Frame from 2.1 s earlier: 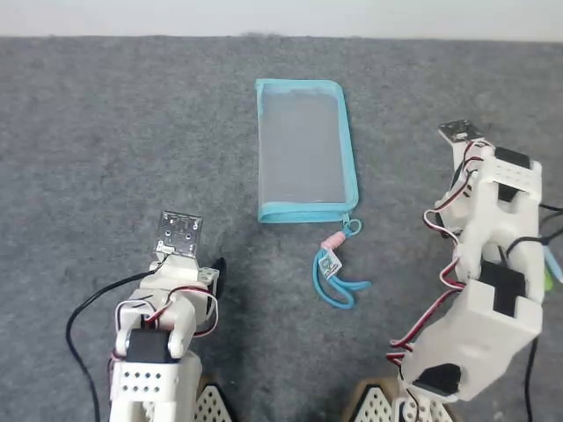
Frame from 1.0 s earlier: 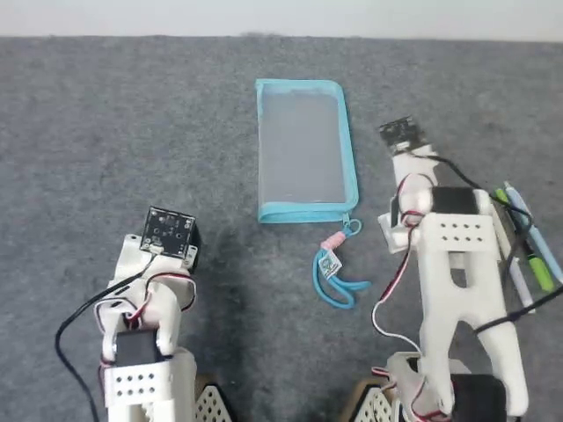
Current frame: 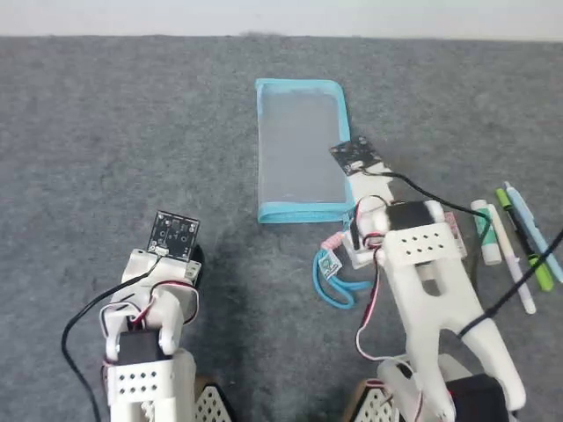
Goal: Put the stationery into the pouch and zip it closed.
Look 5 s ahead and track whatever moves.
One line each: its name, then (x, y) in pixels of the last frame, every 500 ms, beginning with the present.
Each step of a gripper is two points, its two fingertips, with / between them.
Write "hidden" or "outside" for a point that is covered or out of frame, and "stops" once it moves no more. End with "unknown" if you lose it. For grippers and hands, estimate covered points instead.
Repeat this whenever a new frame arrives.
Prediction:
right gripper: (371, 223)/(353, 232) (361, 215)/(341, 223) (354, 220)/(335, 228) (351, 228)/(334, 235) (349, 236)/(337, 241) (337, 236)/(330, 239) (353, 203)/(338, 210) (370, 185)/(347, 187) (358, 182)/(333, 178) (335, 187)/(314, 190) (320, 200)/(305, 219)

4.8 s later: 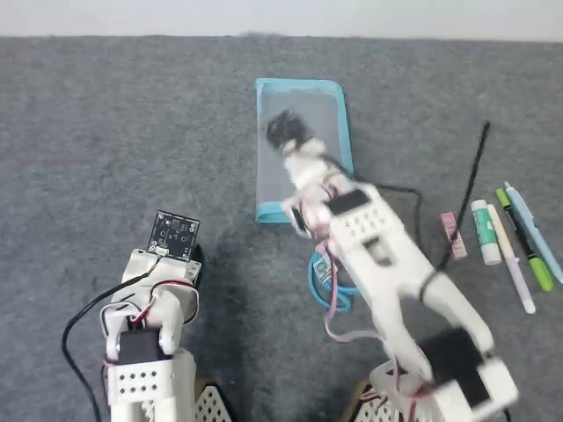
blue-trimmed mesh zipper pouch: (304, 151) (304, 151) (304, 151) (301, 141) (292, 167) (304, 191) (304, 202) (246, 181) (224, 174) (226, 171) (230, 177)
left gripper: (187, 243)/(198, 244) (187, 243)/(198, 244) (187, 243)/(198, 244) (185, 233)/(194, 235) (200, 211)/(244, 227) (207, 207)/(249, 222) (215, 210)/(240, 220) (179, 200)/(190, 206) (163, 191)/(170, 196) (169, 188)/(175, 194) (172, 198)/(179, 202)
right gripper: (318, 195)/(303, 208) (322, 208)/(310, 234) (321, 212)/(315, 223) (311, 201)/(306, 207) (300, 212)/(295, 217) (290, 227)/(285, 232) (278, 235)/(273, 241) (284, 233)/(271, 253) (287, 223)/(275, 236) (276, 211)/(261, 223) (311, 196)/(293, 230)

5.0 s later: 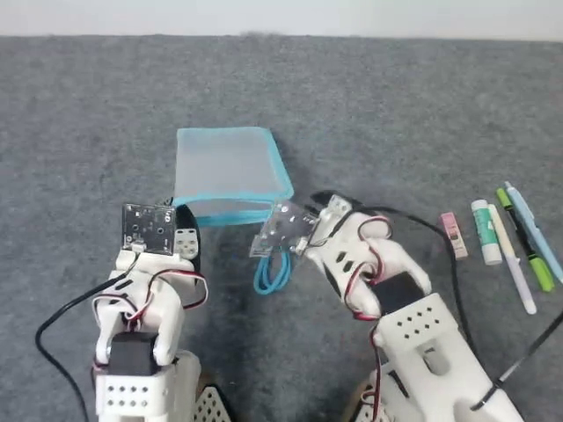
left gripper: (172, 198)/(179, 202) (172, 199)/(179, 204) (172, 199)/(178, 204) (172, 200)/(178, 205) (171, 199)/(177, 204) (178, 199)/(184, 204) (187, 200)/(194, 205) (182, 198)/(192, 203) (175, 194)/(183, 199) (174, 193)/(181, 199) (180, 196)/(187, 201)
right gripper: (311, 196)/(293, 230) (289, 204)/(279, 236) (297, 196)/(280, 241) (272, 214)/(267, 249) (272, 216)/(267, 250) (265, 196)/(252, 227) (280, 209)/(266, 234) (325, 234)/(315, 249) (323, 237)/(311, 251) (303, 217)/(292, 229) (279, 214)/(269, 225)

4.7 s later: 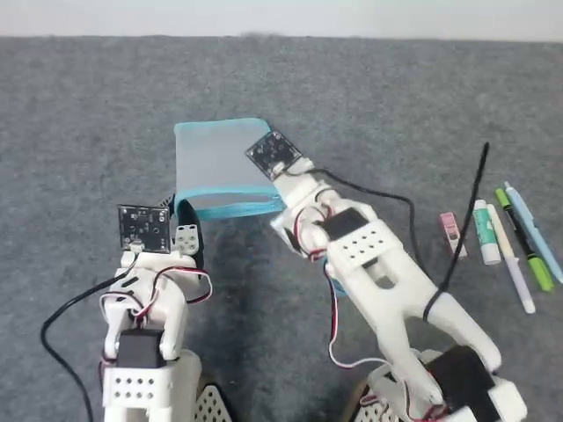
blue-trimmed mesh zipper pouch: (230, 169) (248, 178) (267, 187) (256, 176) (256, 176) (257, 174) (252, 170) (246, 165) (255, 159) (288, 148) (321, 138)
left gripper: (174, 193)/(181, 199) (184, 199)/(191, 203) (195, 204)/(202, 208) (196, 201)/(203, 207) (198, 204)/(205, 210) (200, 204)/(208, 211) (213, 206)/(232, 221) (228, 209)/(262, 233) (239, 213)/(282, 242) (244, 218)/(287, 246) (249, 222)/(292, 249)
right gripper: (296, 208)/(285, 219) (268, 218)/(258, 229) (239, 228)/(230, 239) (299, 199)/(269, 246) (315, 175)/(279, 232) (303, 183)/(281, 219) (292, 189)/(277, 211) (282, 193)/(272, 205) (290, 194)/(283, 200) (325, 192)/(318, 198) (361, 189)/(354, 195)

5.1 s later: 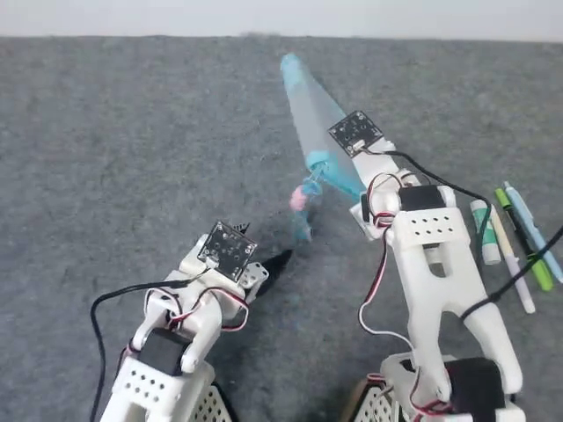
blue-trimmed mesh zipper pouch: (327, 136) (315, 162) (305, 180) (306, 180) (306, 180) (304, 178) (313, 172) (319, 167) stops
left gripper: (250, 223)/(293, 250) (209, 212)/(258, 228) (179, 204)/(232, 212) (179, 204)/(233, 211) (125, 196)/(181, 190) (125, 196)/(181, 190) (132, 198)/(188, 192) (137, 199)/(194, 194) stops
right gripper: (368, 189)/(361, 194) (369, 195)/(350, 211) (361, 206)/(333, 230) (324, 234)/(300, 257) (287, 256)/(267, 278) (278, 266)/(269, 275) (302, 246)/(294, 254) (321, 232)/(313, 239) (323, 238)/(312, 247) (322, 232)/(304, 246) (314, 244)/(299, 257)

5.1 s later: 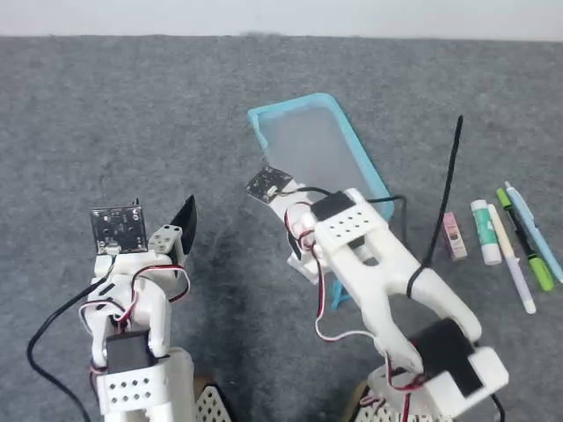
blue-trimmed mesh zipper pouch: (319, 167) (319, 166) (318, 164) (315, 164) (306, 177) (304, 174) (318, 185) (319, 196) (305, 195) (288, 191) (275, 190)
left gripper: (137, 199)/(194, 194) (147, 200)/(201, 198) (188, 204)/(243, 217) (222, 207)/(278, 234) (224, 207)/(280, 237) (209, 198)/(262, 223) (210, 197)/(265, 220) (222, 203)/(271, 233) (223, 205)/(258, 228) (222, 205)/(239, 219) (219, 205)/(226, 214)
right gripper: (313, 246)/(299, 259) (318, 239)/(311, 245) (315, 226)/(308, 232) (308, 219)/(302, 224) (289, 233)/(283, 239) (299, 249)/(292, 256) (342, 252)/(335, 259) (305, 267)/(298, 274) (325, 256)/(318, 263) (359, 239)/(353, 245) (384, 239)/(377, 244)

